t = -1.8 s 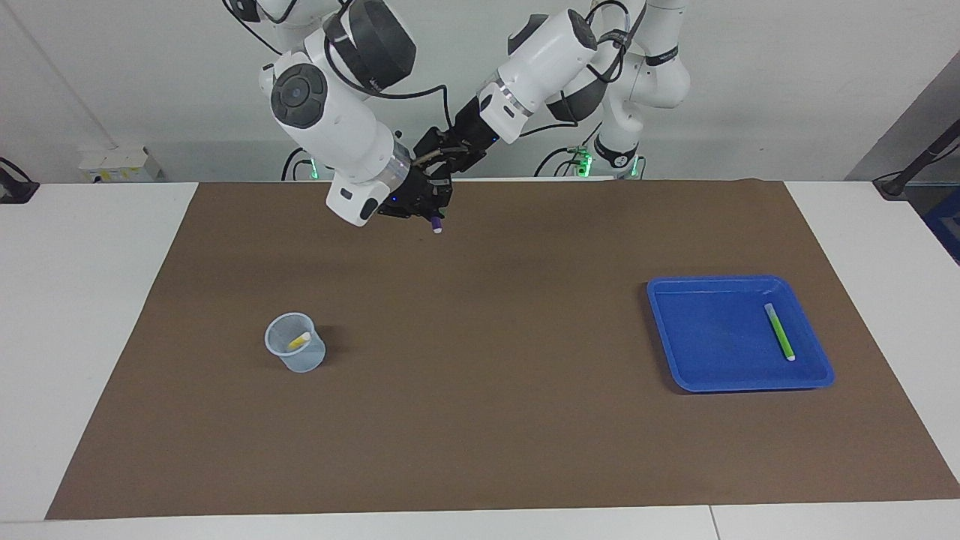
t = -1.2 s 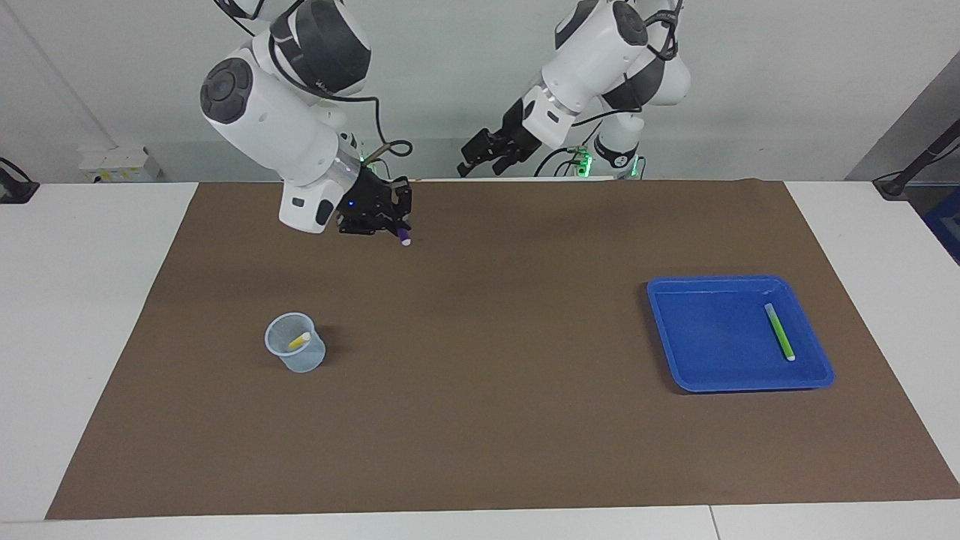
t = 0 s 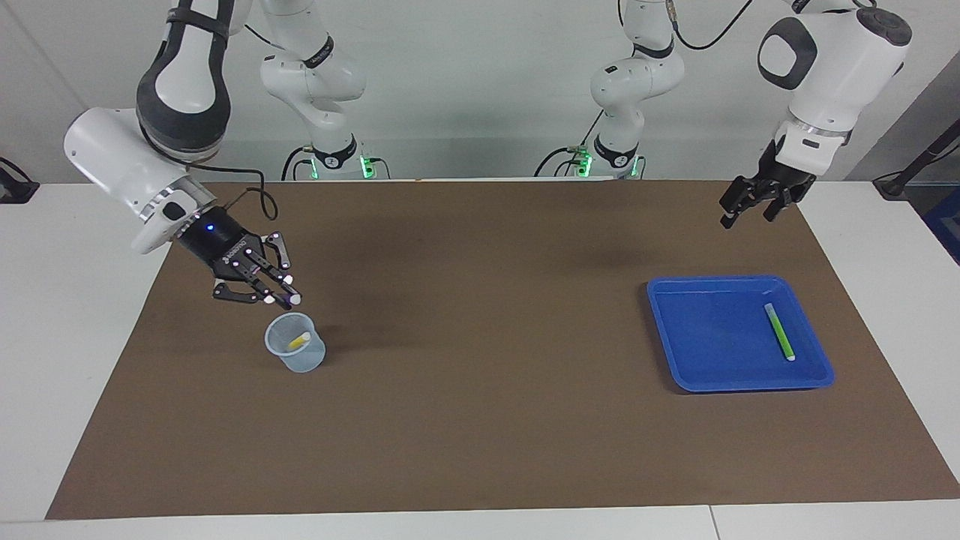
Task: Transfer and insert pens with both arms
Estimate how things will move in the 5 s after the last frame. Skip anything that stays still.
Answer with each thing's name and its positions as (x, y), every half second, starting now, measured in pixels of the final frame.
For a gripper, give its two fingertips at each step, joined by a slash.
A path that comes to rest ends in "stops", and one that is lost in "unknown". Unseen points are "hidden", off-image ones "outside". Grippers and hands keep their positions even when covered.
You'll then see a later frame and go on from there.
purple pen: (273, 285) (273, 295) (277, 310) (288, 328) (298, 341) stops
green pen: (780, 332) (780, 332) (780, 332) (780, 332) (780, 332) (780, 332) (780, 332) (779, 332) (776, 327) (716, 303) (627, 279)
robot's left gripper: (728, 226)/(768, 219) (765, 267)/(810, 262) (764, 304)/(806, 302) (745, 318)/(785, 317) (750, 315)/(791, 315) (752, 317)/(787, 317) (761, 319)/(780, 319) (767, 319)/(777, 319) (765, 310)/(775, 310) (703, 283)/(712, 282) (604, 261)/(612, 260)
robot's right gripper: (291, 308)/(299, 300) (292, 319)/(300, 311) (296, 334)/(303, 326) (293, 344)/(306, 329) (270, 348)/(304, 310) (241, 346)/(287, 314) (211, 331)/(266, 313) (203, 264)/(259, 260) (201, 180)/(257, 181) (210, 173)/(266, 172) (219, 174)/(274, 173)

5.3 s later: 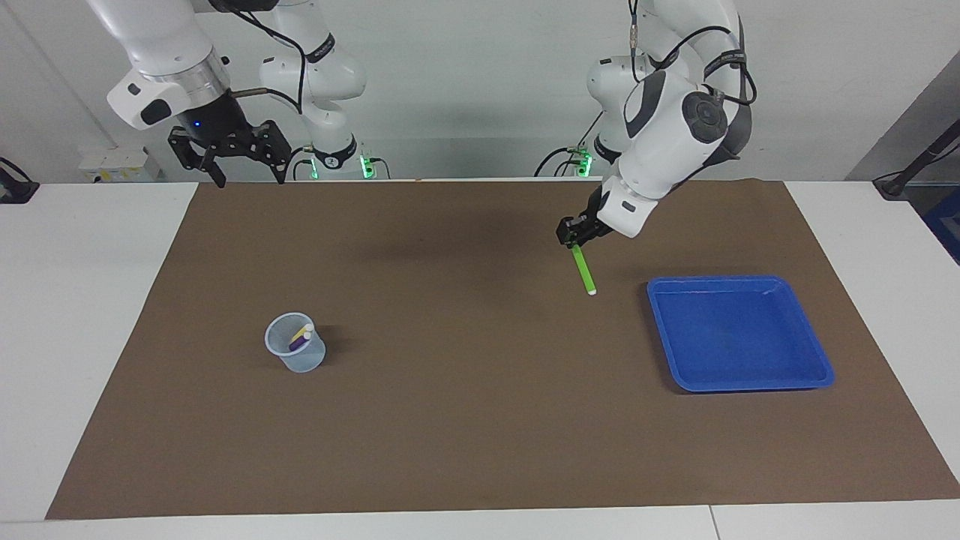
green pen: (582, 267) (532, 252) (472, 237) (435, 226) (422, 221) (425, 225) (426, 229) (424, 232) (423, 233) (412, 235) (355, 269)
robot's left gripper: (566, 247)/(575, 246) (518, 230)/(526, 229) (444, 212)/(452, 212) (413, 207)/(420, 207) (400, 201)/(407, 202) (400, 202)/(407, 204) (400, 206)/(407, 208) (401, 205)/(407, 207) (399, 204)/(409, 207) (399, 199)/(428, 202) (469, 240)/(489, 231)
robot's right gripper: (225, 183)/(280, 180) (259, 231)/(310, 223) (366, 272)/(412, 260) (401, 261)/(442, 246) (410, 258)/(440, 246) (414, 244)/(438, 233) (417, 240)/(436, 231) (421, 239)/(431, 234) (421, 238)/(430, 234) (418, 238)/(427, 233) (353, 276)/(362, 269)

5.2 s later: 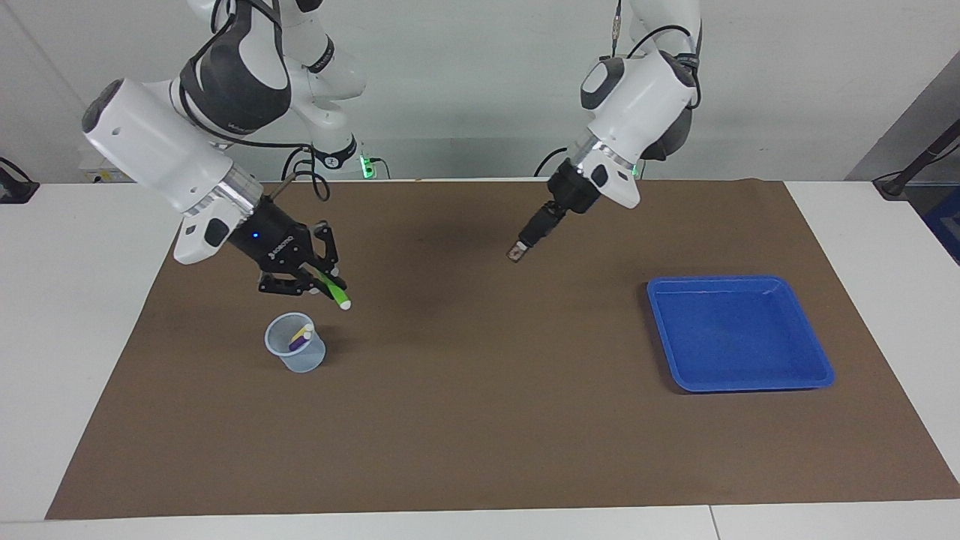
green pen: (329, 287) (288, 313) (279, 311) (280, 319) (282, 329) (290, 347) stops
robot's left gripper: (513, 259)/(527, 245) (615, 284)/(628, 263) (683, 278)/(705, 256) (726, 263)/(754, 241) (745, 252)/(779, 233) (732, 205)/(773, 190) (713, 185)/(757, 175) stops
robot's right gripper: (334, 296)/(342, 288) (293, 327)/(302, 318) (292, 325)/(300, 317) (292, 337)/(300, 329) (295, 345)/(303, 338) (285, 358)/(313, 329) (283, 360)/(327, 327) (270, 361)/(318, 335) (248, 344)/(299, 321) (221, 265)/(276, 259) (190, 192)/(249, 193)

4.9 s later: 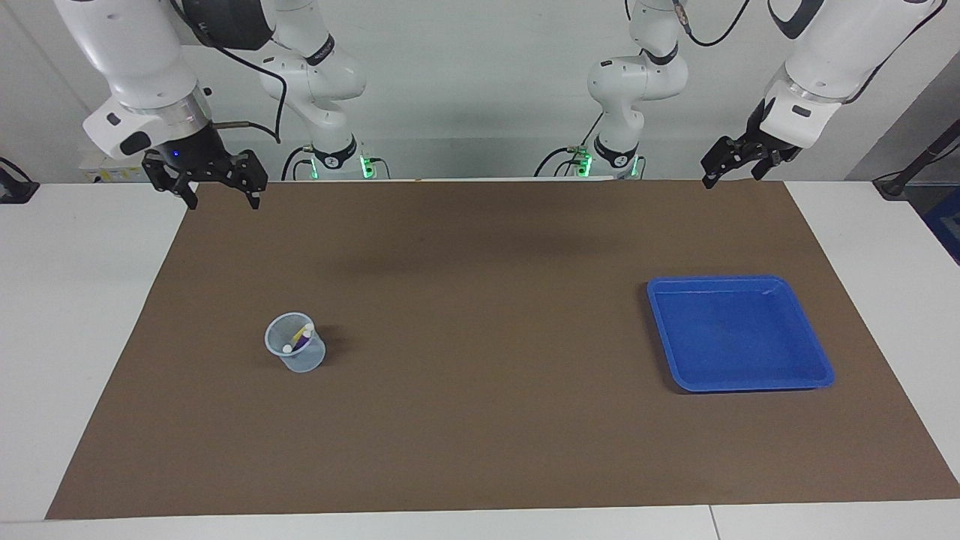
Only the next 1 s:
robot's right gripper: (195, 203)/(253, 204) (197, 185)/(256, 185) (201, 184)/(258, 184)

